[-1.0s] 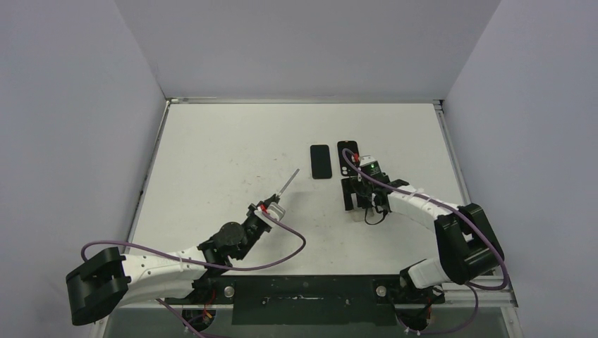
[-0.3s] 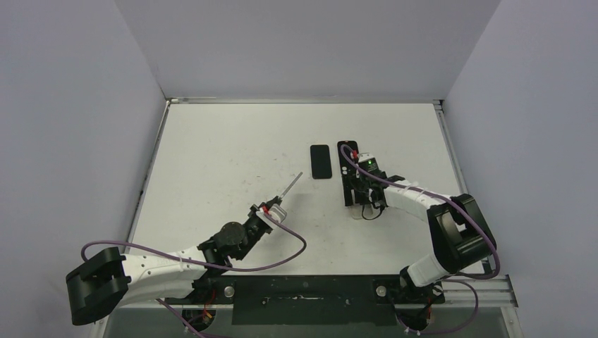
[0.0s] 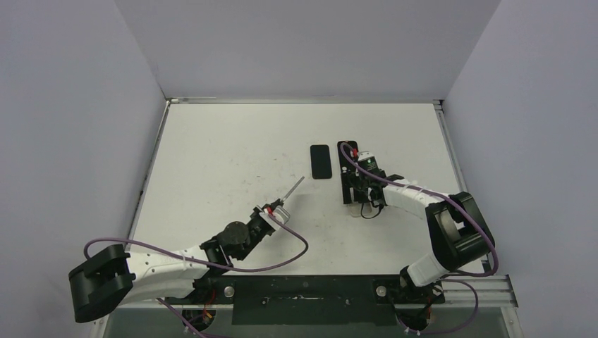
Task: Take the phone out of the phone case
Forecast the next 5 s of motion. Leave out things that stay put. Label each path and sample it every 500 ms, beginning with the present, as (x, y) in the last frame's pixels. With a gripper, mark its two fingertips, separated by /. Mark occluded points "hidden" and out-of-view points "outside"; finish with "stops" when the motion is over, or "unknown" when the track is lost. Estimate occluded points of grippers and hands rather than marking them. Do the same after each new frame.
black-screen phone with silver edge: (292, 190) (306, 201) (318, 211) (321, 213) (323, 215) (323, 215) (323, 215) (323, 214) (324, 208) (325, 202) (325, 198)
robot's left gripper: (282, 200)/(283, 201) (303, 208)/(303, 208) (319, 217)/(319, 217) (323, 224)/(325, 231) (329, 215)/(337, 233) (289, 192)/(307, 204) (255, 197)/(274, 196) (242, 194)/(262, 192) stops
robot's right gripper: (346, 199)/(367, 196) (354, 183)/(379, 183) (359, 186)/(383, 188) (357, 188)/(381, 189) (348, 195)/(372, 194) (328, 204)/(353, 199) (310, 215)/(335, 208) (313, 217)/(337, 212) (317, 207)/(336, 203) (315, 198)/(333, 194) (315, 195)/(340, 190)

